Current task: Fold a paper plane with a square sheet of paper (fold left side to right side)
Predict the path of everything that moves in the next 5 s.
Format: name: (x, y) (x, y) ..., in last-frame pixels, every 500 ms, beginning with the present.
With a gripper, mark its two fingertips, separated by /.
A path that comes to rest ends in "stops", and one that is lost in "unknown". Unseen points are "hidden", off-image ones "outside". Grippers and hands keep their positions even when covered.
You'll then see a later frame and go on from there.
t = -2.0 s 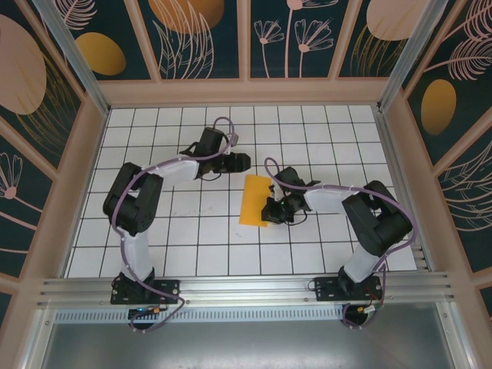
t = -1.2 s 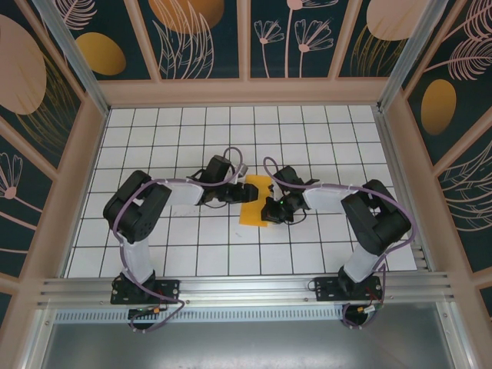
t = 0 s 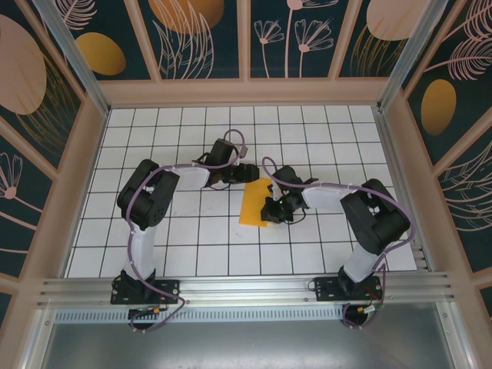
robot's left gripper: (247, 177)/(258, 176) (242, 170)/(253, 169) (221, 161)/(234, 160) (231, 194)/(240, 191) (242, 201)/(251, 198) (241, 204)/(251, 201) stops
robot's right gripper: (263, 221)/(264, 222) (263, 221)/(264, 221) (259, 198)/(269, 199) (267, 181)/(280, 184) (259, 172)/(272, 174) (259, 174)/(273, 176) (263, 178)/(278, 181) (265, 184)/(281, 189) (260, 179)/(275, 184) (256, 177)/(269, 181) (256, 180)/(266, 183)

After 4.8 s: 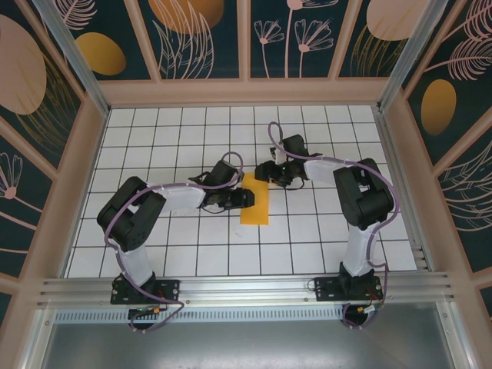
robot's left gripper: (241, 204)/(252, 203) (241, 204)/(252, 203) (241, 203)/(253, 202) (239, 192)/(254, 195) (253, 209)/(268, 216) (257, 213)/(272, 222) (259, 215)/(268, 220) (265, 215)/(266, 216) (265, 215)/(266, 215) (264, 212)/(270, 216) (259, 210)/(275, 220)
robot's right gripper: (255, 178)/(266, 181) (257, 185)/(267, 189) (260, 189)/(265, 191) (262, 190)/(263, 191) (261, 188)/(263, 189) (261, 189)/(263, 189) (261, 189)/(263, 189) (261, 189)/(263, 189) (260, 188)/(264, 190) stops

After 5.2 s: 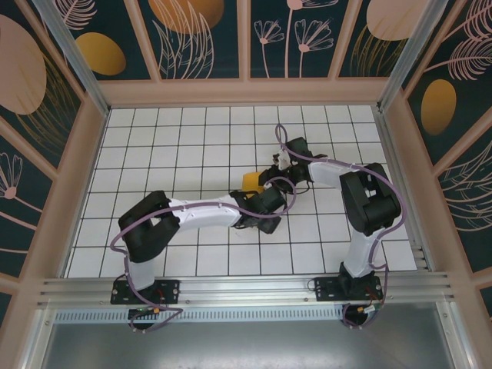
robot's left gripper: (256, 212)/(272, 222) (254, 214)/(264, 221) (255, 214)/(264, 220) (255, 213)/(264, 219) (256, 212)/(265, 217) (259, 214)/(261, 215) (260, 215)/(261, 215) (257, 206)/(257, 206) stops
robot's right gripper: (258, 186)/(265, 190) (258, 186)/(265, 190) (258, 186)/(265, 190) (258, 186)/(265, 190) (258, 186)/(265, 190) (258, 186)/(264, 190) (259, 179)/(270, 186) (279, 188)/(283, 191) (268, 212)/(268, 212) (265, 216)/(265, 216) (265, 217)/(266, 217)

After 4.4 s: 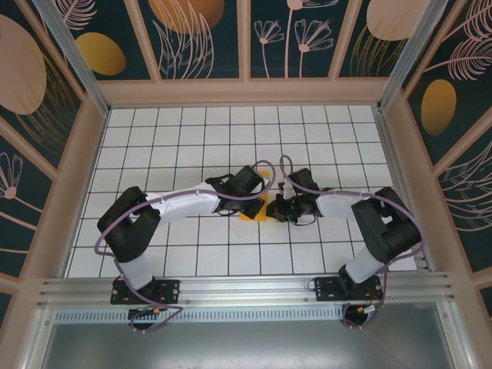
robot's left gripper: (256, 207)/(257, 207) (254, 207)/(254, 207) (248, 203)/(249, 203) (246, 202)/(246, 202) stops
robot's right gripper: (265, 216)/(266, 216) (265, 217)/(266, 217) (265, 217)/(266, 217) (265, 217)/(266, 218) (265, 217)/(266, 218) (265, 217)/(266, 218) (265, 217)/(266, 218) (264, 217)/(266, 218) (264, 216)/(266, 218) (264, 201)/(266, 203) (259, 194)/(260, 195)

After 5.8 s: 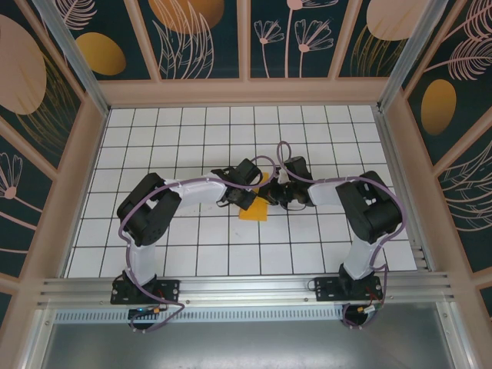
robot's left gripper: (244, 198)/(245, 199) (244, 198)/(244, 199) (243, 197)/(244, 197) (243, 197)/(244, 198) (239, 189)/(245, 193) (246, 193)/(254, 197) (248, 205)/(255, 208) (246, 208)/(253, 210) (244, 211)/(251, 213) stops

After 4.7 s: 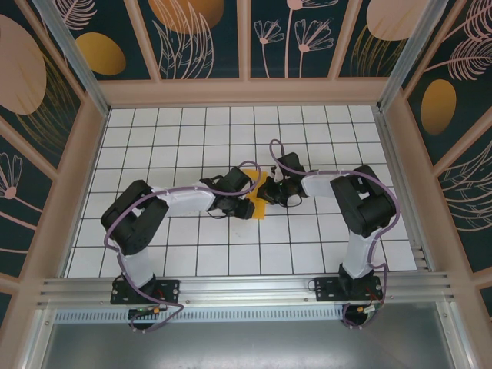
robot's right gripper: (258, 199)/(259, 199) (258, 199)/(259, 199) (258, 199)/(259, 199) (258, 199)/(259, 199) (258, 199)/(259, 199) (258, 198)/(259, 199) (255, 198)/(255, 198) (250, 206)/(251, 206) stops

